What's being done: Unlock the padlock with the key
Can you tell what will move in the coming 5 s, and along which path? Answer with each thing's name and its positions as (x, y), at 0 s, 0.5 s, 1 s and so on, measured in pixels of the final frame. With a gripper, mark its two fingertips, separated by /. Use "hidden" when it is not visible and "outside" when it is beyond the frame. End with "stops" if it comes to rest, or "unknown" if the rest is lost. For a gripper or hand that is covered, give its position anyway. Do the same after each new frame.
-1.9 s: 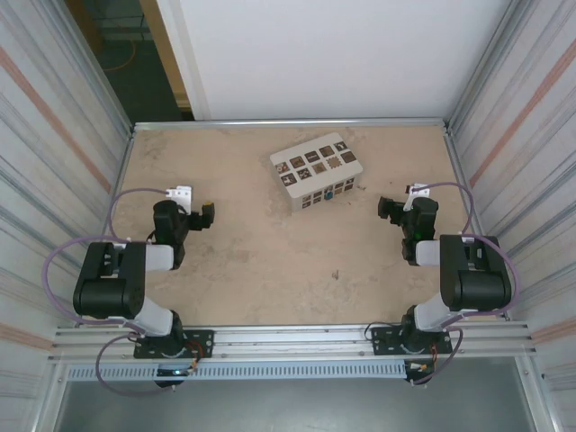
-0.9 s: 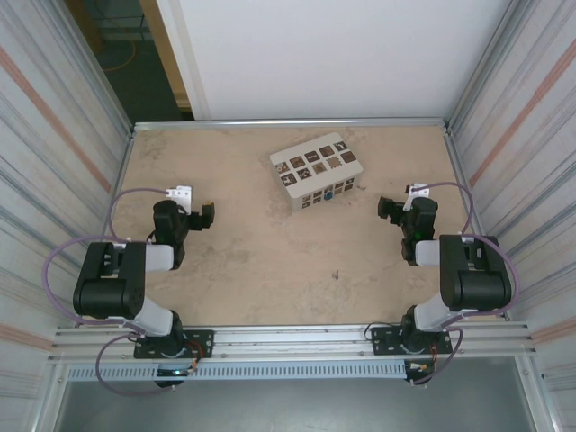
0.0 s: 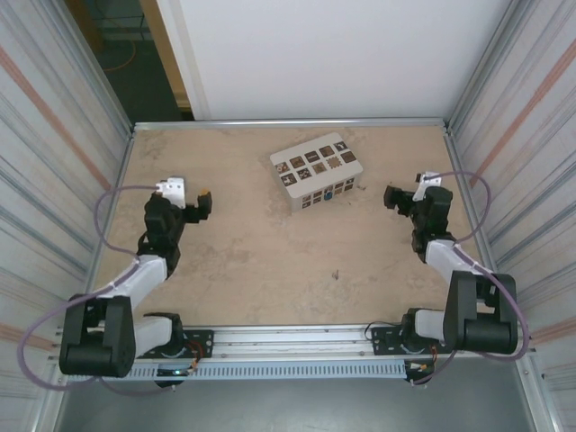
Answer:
white box with picture squares: (317, 171) (317, 171) (317, 171) (317, 171) (317, 171) (317, 171) (317, 171) (317, 171) (317, 171) (317, 171) (304, 168)
robot's left gripper: (172, 190)/(204, 191) (211, 190)/(236, 182) (264, 194)/(286, 186) (281, 192)/(303, 183) (283, 189)/(304, 180) (279, 188)/(301, 178) (278, 187)/(299, 178) (278, 186)/(299, 176) (275, 188)/(295, 177) (267, 190)/(287, 179) (251, 193)/(271, 180)
robot's right gripper: (393, 187)/(423, 192) (376, 171)/(396, 179) (361, 163)/(378, 172) (354, 161)/(369, 168) (353, 161)/(369, 171) (347, 154)/(368, 169) (348, 134)/(369, 153) (338, 139)/(360, 158) (340, 151)/(361, 173) (322, 159)/(343, 180) (296, 168)/(317, 187)

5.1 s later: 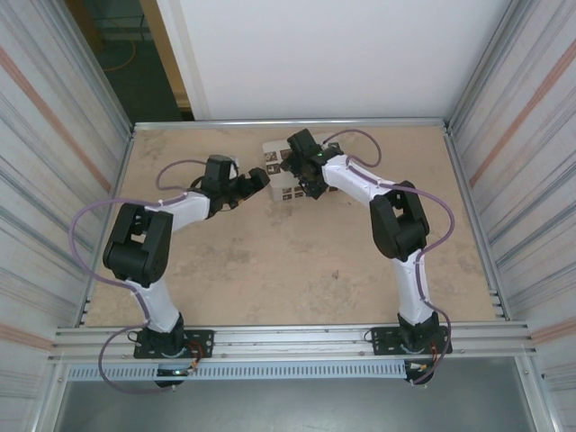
white box with picture squares: (302, 167) (301, 166) (301, 166) (298, 168) (294, 171) (292, 180) (291, 195) (290, 203) stops
small blue padlock: hidden (305, 190) (306, 190) (303, 193) (299, 197) (293, 207) (286, 223) (282, 232) stops
robot's left gripper: (247, 194)/(267, 180) (237, 191)/(255, 176) (250, 176)/(267, 163) (266, 173)/(283, 162) (267, 174)/(284, 164) (252, 194)/(271, 185) (250, 197)/(271, 189) (234, 188)/(256, 180) (219, 228)/(239, 222) (219, 245)/(238, 236) (219, 245)/(238, 236)
robot's right gripper: (289, 168)/(311, 188) (284, 171)/(308, 190) (331, 154)/(352, 175) (321, 156)/(344, 173) (316, 160)/(341, 173) (298, 197)/(326, 205) (291, 227)/(321, 230) (313, 212)/(344, 215) (337, 238)/(368, 241) (338, 271)/(353, 271) (332, 274)/(341, 272)

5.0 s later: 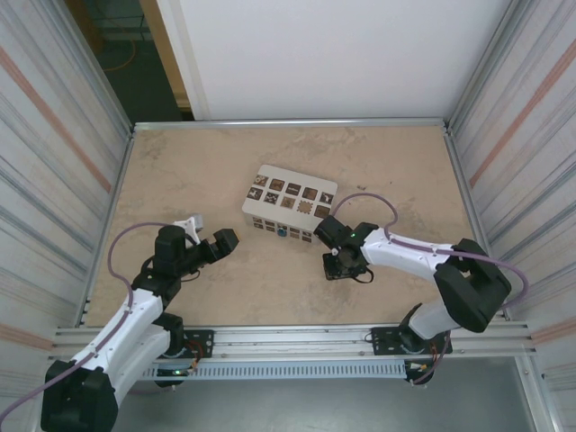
robot's left gripper: (219, 245)/(238, 236) (219, 245)/(238, 236) (218, 245)/(237, 236) (222, 233)/(239, 224) (250, 218)/(262, 215) (277, 224)/(289, 221) (285, 227)/(295, 223) (290, 223)/(297, 220) (293, 221)/(295, 221) (289, 219)/(289, 219) (271, 220)/(271, 220)
robot's right gripper: (332, 274)/(341, 272) (333, 276)/(339, 275) (336, 274)/(336, 274) (329, 250)/(330, 250) (312, 230)/(313, 230) (306, 232)/(306, 231) (302, 230)/(302, 229) (297, 230)/(298, 230) (298, 228)/(299, 228) (296, 237)/(308, 220) (307, 222)/(316, 210)

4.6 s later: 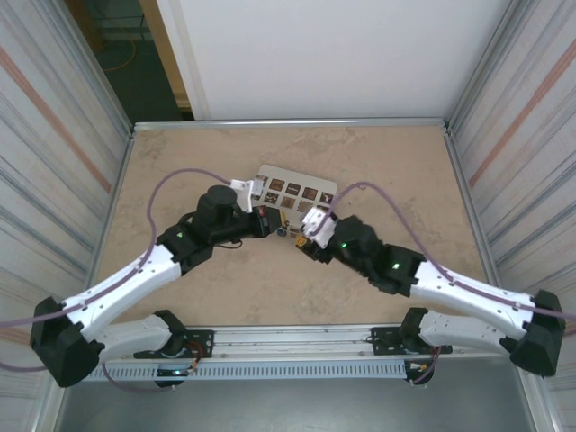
small metal key: (288, 225) (284, 231) (281, 235) (280, 235) (280, 235) (281, 235) (281, 235) (281, 235) (283, 234) (304, 220) (307, 212)
robot's left gripper: (285, 217)/(285, 217) (272, 223)/(273, 223) (278, 231)/(278, 232) (278, 232)/(278, 232) (279, 232)/(279, 232) (279, 232)/(279, 233) (279, 233)/(279, 233) (279, 233)/(279, 233) (271, 222)/(278, 235) (234, 230)/(256, 240) (229, 241)/(253, 244)
robot's right gripper: (300, 235)/(313, 216) (304, 225)/(311, 214) (287, 241)/(289, 234) (277, 241)/(278, 236) (279, 243)/(279, 243) (279, 244)/(280, 241) (279, 243)/(280, 241) (279, 242)/(280, 241) (284, 236)/(284, 236) (305, 225)/(305, 225) (310, 215)/(310, 215)

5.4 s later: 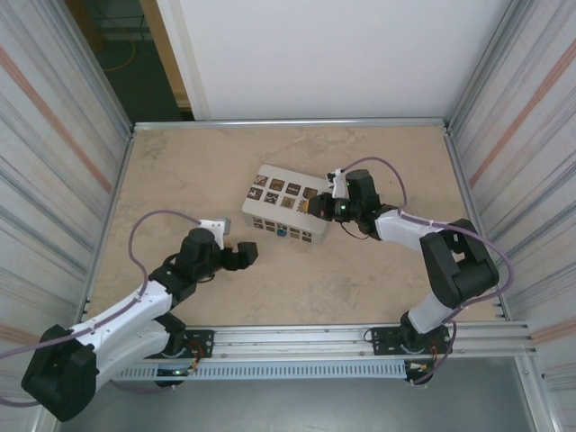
small metal key: (303, 205) (302, 206) (301, 206) (300, 207) (300, 207) (300, 207) (300, 207) (301, 209) (310, 213) (315, 247) (307, 254)
robot's left gripper: (232, 245)/(256, 247) (239, 245)/(261, 245) (253, 237)/(270, 237) (265, 233)/(280, 234) (273, 232)/(285, 233) (278, 232)/(287, 233) (284, 233)/(289, 234) (283, 235)/(288, 235) stops
robot's right gripper: (305, 205)/(305, 205) (303, 207)/(303, 207) (301, 209)/(301, 209) (301, 209)/(302, 209) (301, 209)/(301, 209) (301, 209)/(301, 209) (302, 209)/(302, 209) (302, 213)/(303, 213) (312, 213)/(312, 213) (317, 252)/(317, 252) (309, 259)/(309, 259)

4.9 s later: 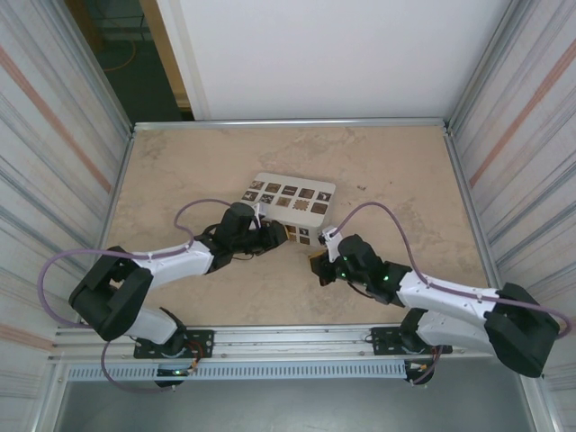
small metal key: (309, 255) (299, 247) (296, 245) (294, 243) (293, 242) (293, 242) (292, 241) (293, 240) (293, 238) (290, 235) (288, 232)
robot's right gripper: (309, 258)/(310, 258) (300, 251)/(300, 251) (298, 249)/(299, 249) (297, 246)/(297, 246) (296, 245)/(296, 244) (296, 244)/(296, 244) (296, 244)/(297, 244) (297, 243)/(297, 243) (295, 241)/(296, 241) (290, 239)/(290, 238) (288, 234)/(288, 234)

